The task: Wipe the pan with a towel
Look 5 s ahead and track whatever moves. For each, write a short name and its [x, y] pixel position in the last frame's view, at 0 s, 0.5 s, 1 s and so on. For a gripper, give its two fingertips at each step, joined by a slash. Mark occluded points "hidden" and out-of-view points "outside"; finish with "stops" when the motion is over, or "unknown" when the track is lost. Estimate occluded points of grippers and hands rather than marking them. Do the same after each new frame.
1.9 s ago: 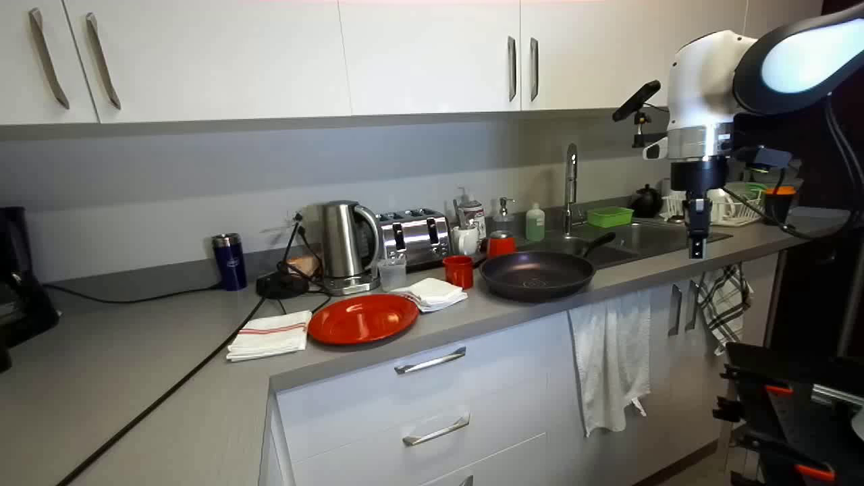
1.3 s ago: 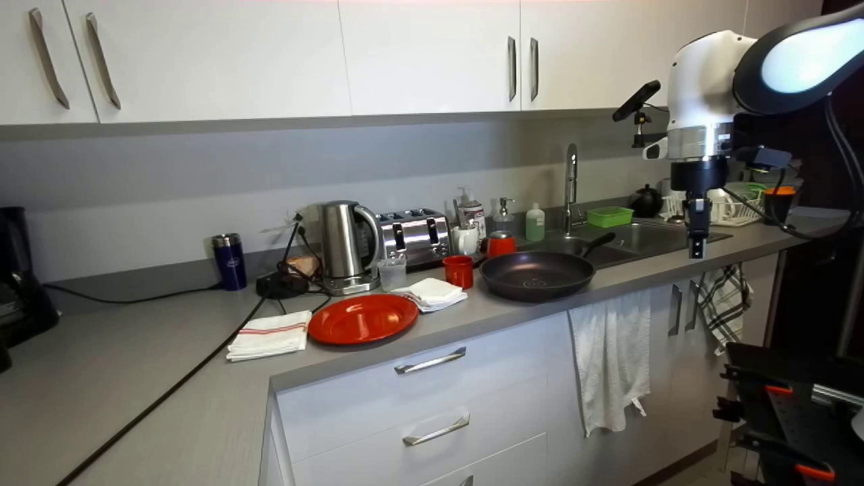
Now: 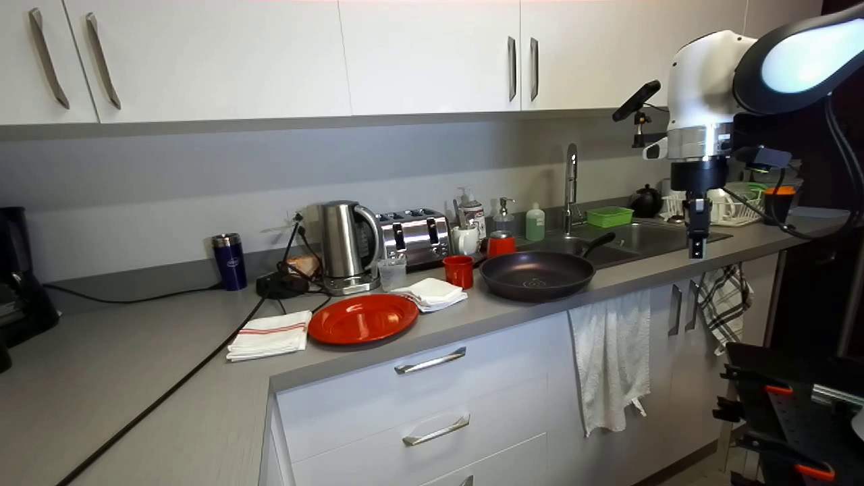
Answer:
gripper: [691, 247]/[694, 260] [669, 238]/[673, 252] [627, 213]/[635, 227] [598, 215]/[606, 229] [576, 241]/[586, 256] [546, 233]/[558, 249] [531, 231]/[547, 249] [532, 231]/[547, 249] [518, 240]/[535, 257] [482, 243]/[498, 260] [460, 233]/[475, 246]

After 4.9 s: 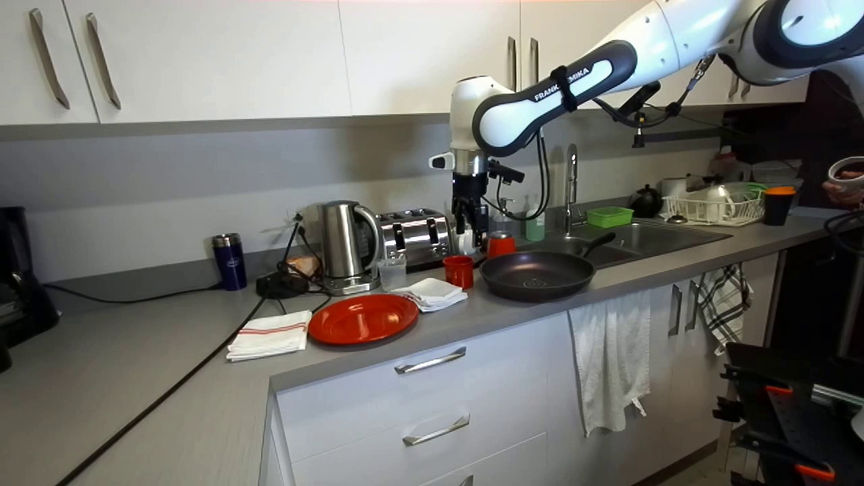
gripper: [461, 234]/[476, 248] [454, 235]/[472, 246] [452, 263]/[471, 271] [450, 272]/[470, 280] [449, 271]/[469, 279] [449, 273]/[470, 281] [441, 280]/[465, 288] [427, 281]/[452, 292] stops

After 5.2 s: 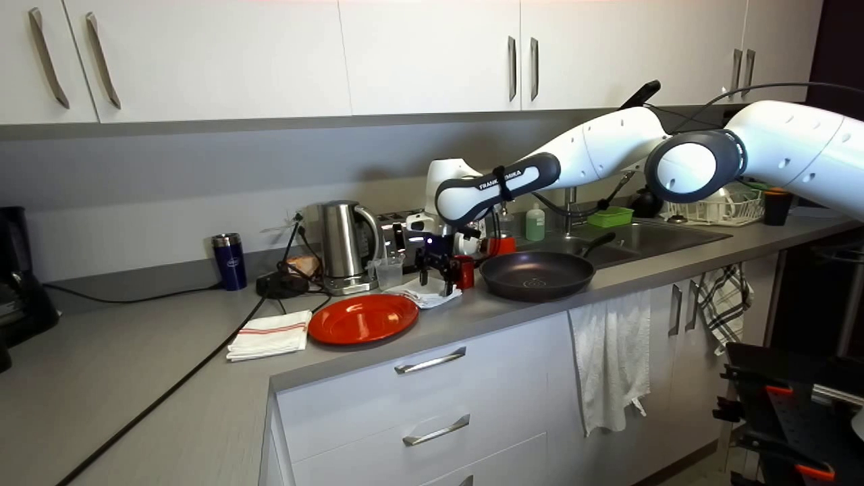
white towel with red stripes: [425, 292] [424, 293] [424, 293] [429, 294] [428, 294] [424, 288] [421, 278] [426, 267] [439, 259] [454, 257] [471, 242]
gripper: [426, 286]/[448, 296] [438, 296]/[462, 305] [439, 296]/[461, 304] [444, 298]/[453, 301] [444, 296]/[447, 297] [428, 270]/[431, 271] [422, 255]/[425, 256] [422, 233]/[424, 234] [442, 228]/[444, 229] [457, 224]/[459, 226] [470, 207]/[472, 208]

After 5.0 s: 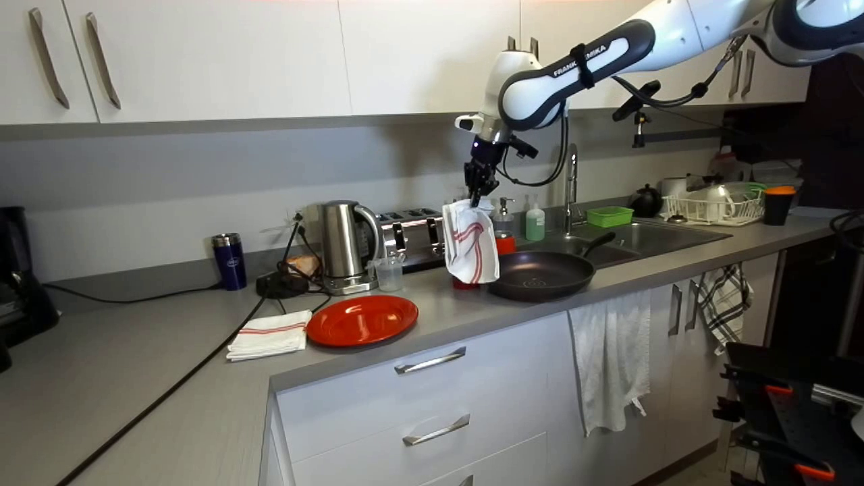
white towel with red stripes: [471, 242] [497, 243] [521, 258] [529, 276] [526, 278] [531, 277] [535, 275] [535, 275] [524, 277] stops
gripper: [470, 207]/[472, 208] [499, 209]/[501, 210] [526, 234]/[528, 236] [522, 276]/[524, 277] [523, 289]/[524, 291] [531, 288]/[532, 289] [545, 274]/[546, 275] [531, 280]/[532, 281] [520, 288]/[522, 289] [535, 274]/[536, 275] [534, 276]/[535, 277]

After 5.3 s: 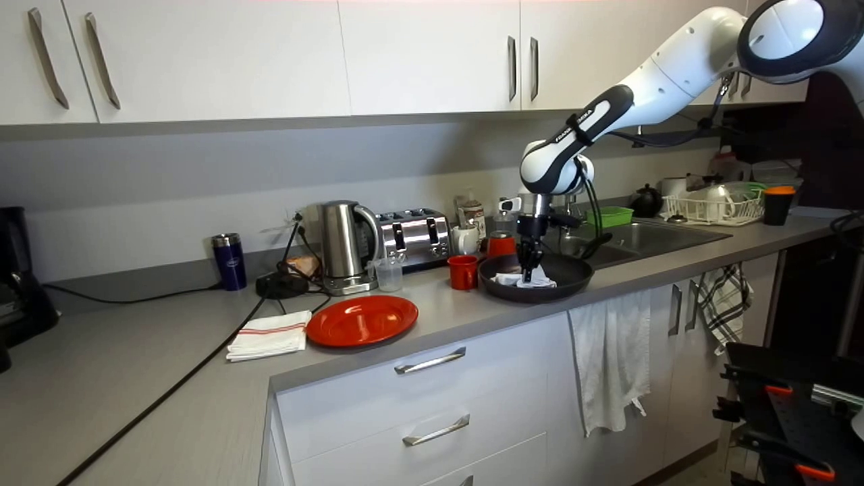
white towel with red stripes: [525, 278] [529, 281] [542, 284] [544, 284] [535, 280] [522, 276] [508, 276] [520, 280] [530, 282] [524, 276] [504, 268]
gripper: [526, 283]/[527, 284] [531, 292]/[533, 293] [557, 293]/[559, 293] [554, 289]/[555, 290] [555, 283]/[556, 284] [519, 270]/[520, 271] [497, 276]/[498, 277] [522, 290]/[524, 290] [546, 279]/[547, 279] [533, 269]/[534, 269] [497, 255]/[498, 256]

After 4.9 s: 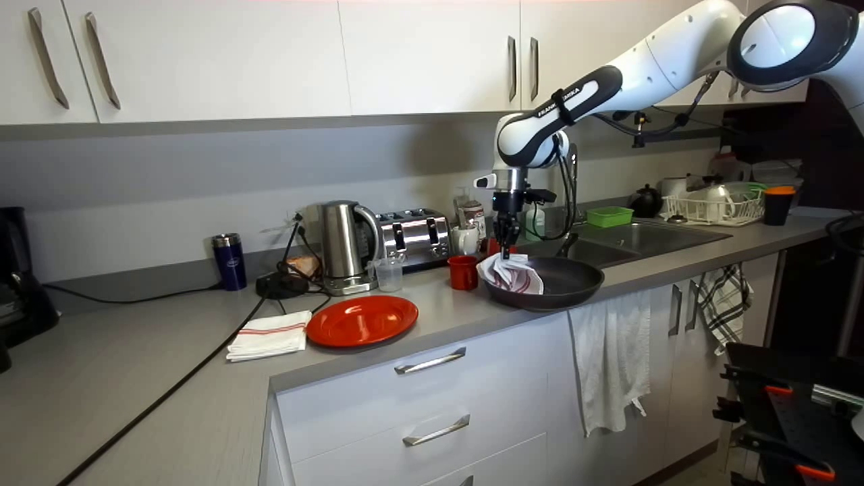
white towel with red stripes: [510, 273] [488, 253] [467, 244] [452, 253] [446, 266] [429, 265] [435, 285] [439, 290] stops
gripper: [505, 261]/[506, 262] [480, 229]/[482, 230] [461, 204]/[463, 206] [451, 218]/[453, 219] [448, 233]/[450, 235] [430, 229]/[431, 230] [430, 255]/[432, 257] [448, 274]/[450, 275] [450, 275]/[459, 280] [447, 268]/[464, 280] [444, 262]/[461, 274]

